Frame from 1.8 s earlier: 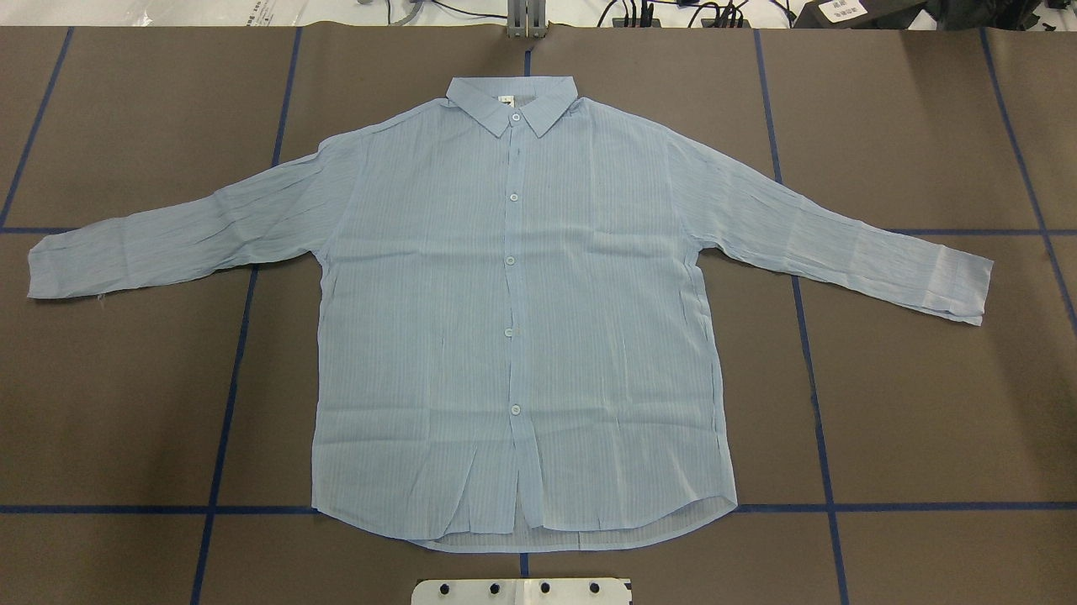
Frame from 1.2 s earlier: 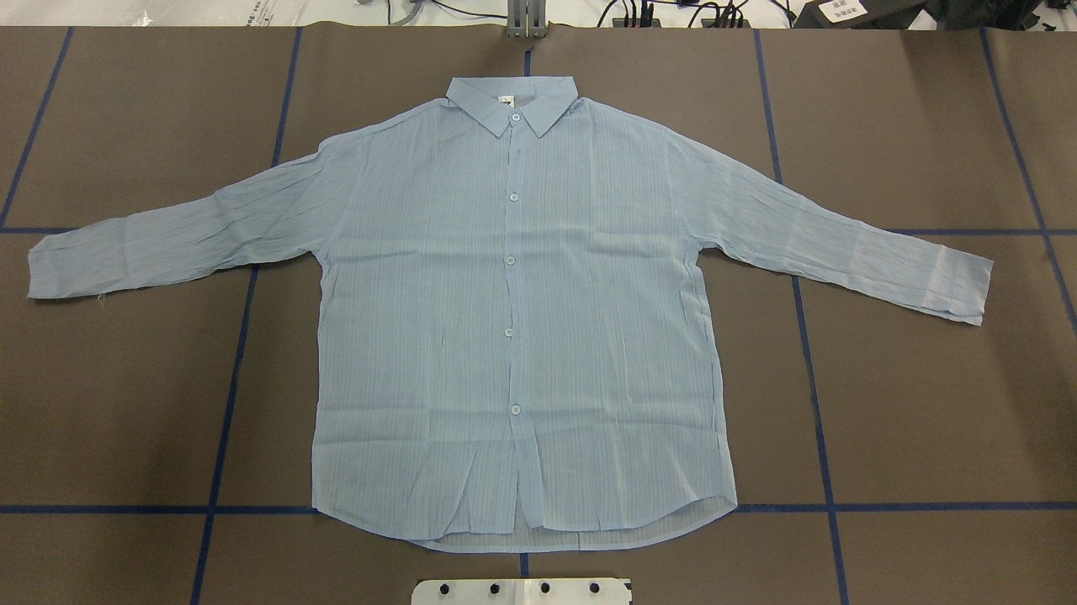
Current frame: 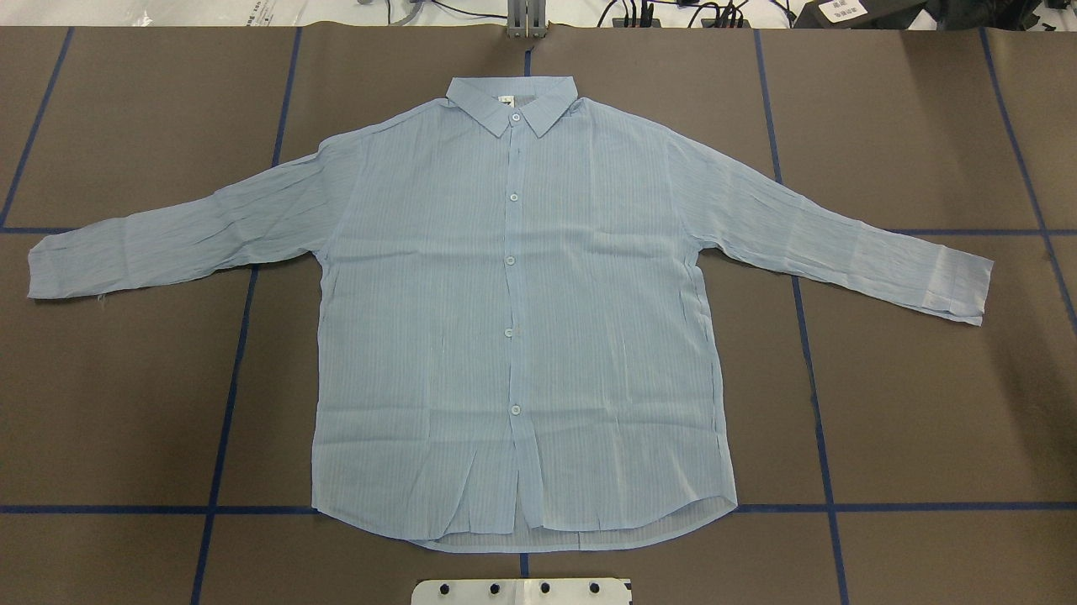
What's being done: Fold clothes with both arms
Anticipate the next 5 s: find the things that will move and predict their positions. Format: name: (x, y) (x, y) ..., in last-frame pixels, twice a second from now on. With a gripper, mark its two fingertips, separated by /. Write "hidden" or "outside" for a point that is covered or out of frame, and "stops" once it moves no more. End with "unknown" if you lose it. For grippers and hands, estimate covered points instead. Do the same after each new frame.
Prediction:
robot's right gripper: outside (1043, 245)/outside (990, 247)/(1038, 234) (965, 258)/(1004, 245) (970, 259)/(991, 252) (968, 262)/(990, 254) (970, 265)/(993, 257) (974, 262)/(987, 258) (981, 258)/(981, 258) (960, 239)/(960, 239) (875, 183)/(875, 183)

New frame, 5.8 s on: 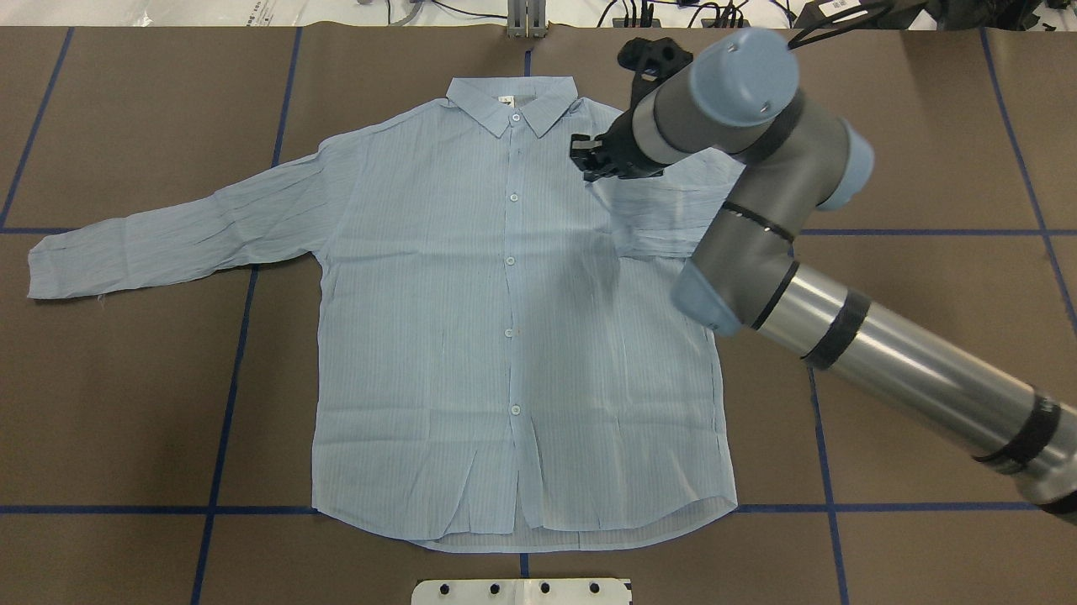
robot's left gripper: outside outside outside outside outside outside outside outside outside outside/(8, 224) (8, 242)/(54, 238)
robot's right gripper: (589, 174)/(589, 174) (483, 176)/(483, 176) (424, 152)/(424, 152) (406, 147)/(406, 147) (400, 145)/(401, 145) (386, 140)/(401, 143) (366, 130)/(423, 147) (456, 141)/(516, 159) (545, 141)/(610, 148) (604, 140)/(671, 141) (608, 140)/(675, 140)

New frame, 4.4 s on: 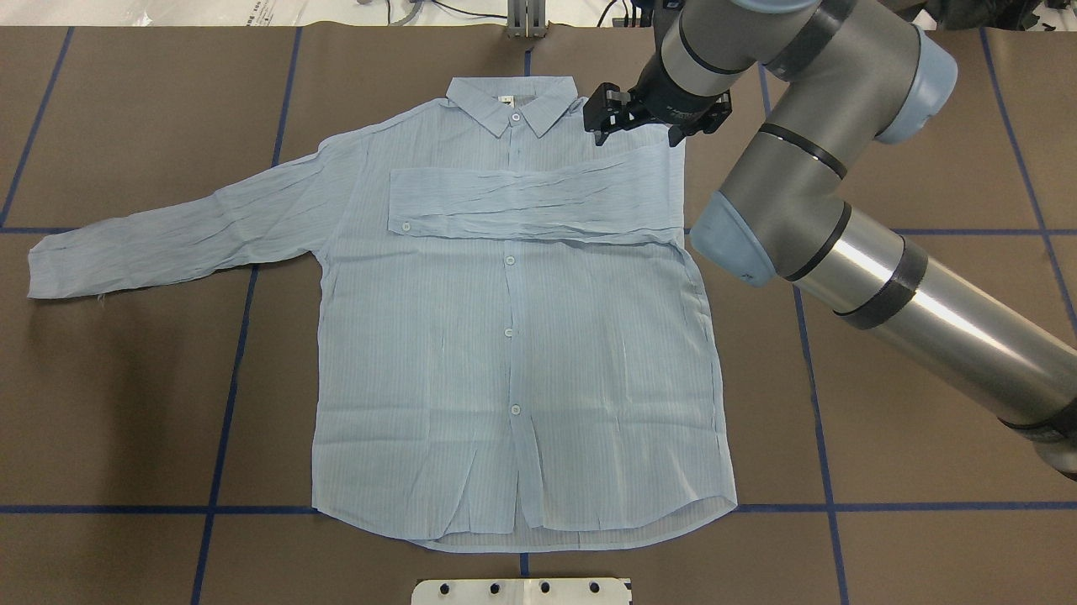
robot's left gripper: outside (4, 241)/(51, 236) (11, 248)/(52, 246) (9, 253)/(45, 251) (10, 252)/(46, 250) (14, 253)/(49, 251) (18, 256)/(51, 255) (24, 258)/(50, 257) (27, 258)/(50, 257) (31, 258)/(47, 257) (36, 257)/(41, 257)

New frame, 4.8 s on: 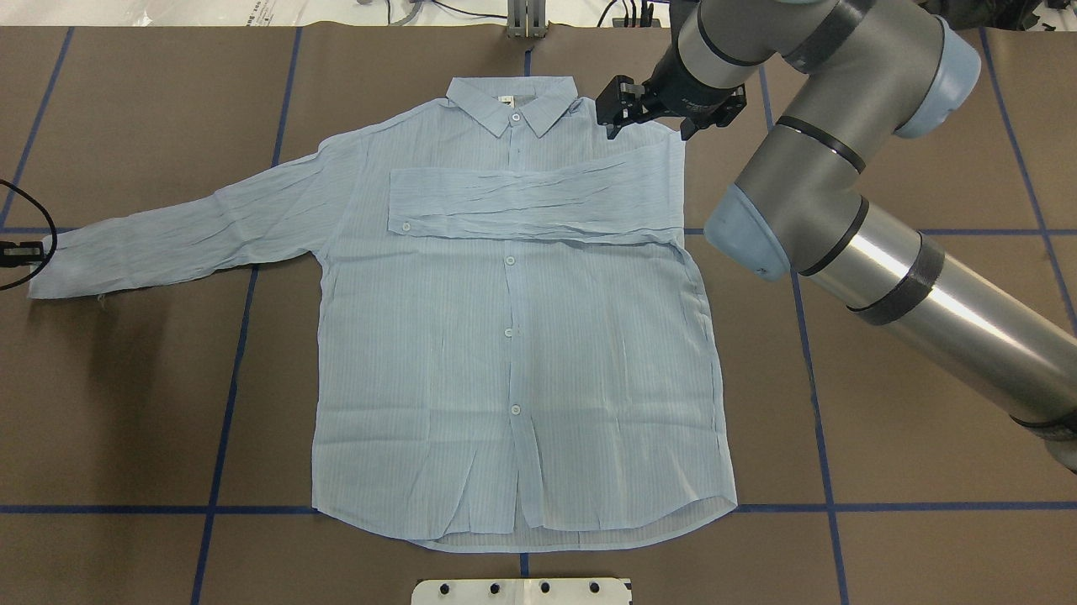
light blue shirt: (485, 314) (485, 314) (485, 314) (485, 314) (485, 314) (485, 314) (486, 314) (492, 314) (502, 315) (511, 318) (517, 320)
robot's left gripper: (34, 258)/(43, 257) (34, 258)/(44, 257) (20, 259)/(53, 257) (20, 260)/(51, 258) (23, 260)/(49, 259) (31, 258)/(45, 258) (48, 253)/(48, 253) (125, 200)/(125, 200) (292, 144)/(292, 143) (478, 138)/(478, 138) (577, 159)/(578, 159)
robot's right gripper: (611, 133)/(679, 134) (612, 133)/(680, 134) (613, 133)/(680, 134) (613, 133)/(680, 134) (612, 133)/(680, 134) (613, 133)/(681, 134) (619, 135)/(687, 136) (657, 134)/(724, 137) (739, 146)/(804, 144) (831, 161)/(894, 154) (842, 164)/(905, 156)

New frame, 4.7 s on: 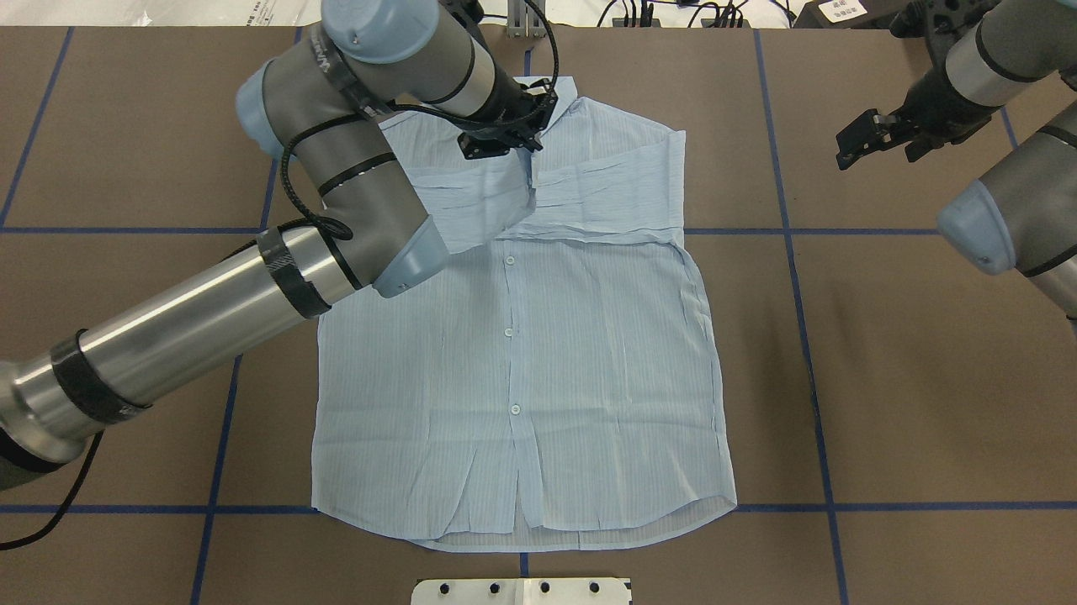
robot's left gripper: (533, 145)/(534, 145) (589, 167)/(589, 166) (599, 192)/(606, 187) (594, 209)/(643, 180) (491, 244)/(546, 214) (391, 277)/(453, 248) (365, 292)/(430, 262) stops
robot's right gripper: (841, 164)/(904, 156) (841, 163)/(904, 155) (835, 165)/(898, 157) (819, 180)/(880, 171) (756, 242)/(816, 239) (713, 351)/(776, 353) (700, 442)/(764, 443) (704, 467)/(764, 467) (703, 482)/(752, 481) (708, 490)/(743, 490) (712, 493)/(742, 492)

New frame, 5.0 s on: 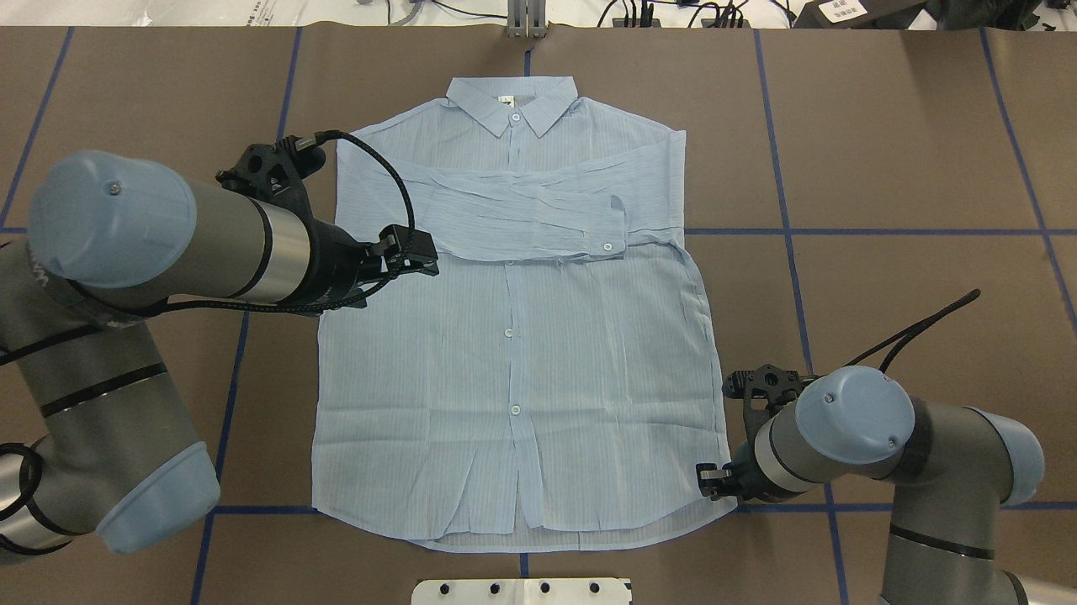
robot's left gripper: (367, 296)/(432, 267) (367, 298)/(433, 270) (368, 299)/(433, 270) (366, 300)/(431, 272) (325, 344)/(391, 322) (294, 454)/(361, 435) (286, 496)/(349, 480) (290, 499)/(344, 485) (298, 498)/(335, 489) (307, 496)/(330, 491) (320, 494)/(321, 494)
robot's right gripper: (712, 492)/(742, 492) (712, 499)/(741, 498) (716, 501)/(740, 500) (726, 499)/(727, 499) (717, 492)/(717, 492) (710, 481)/(711, 481) (708, 474)/(709, 474) (711, 469)/(711, 469) (712, 467)/(712, 467) stops

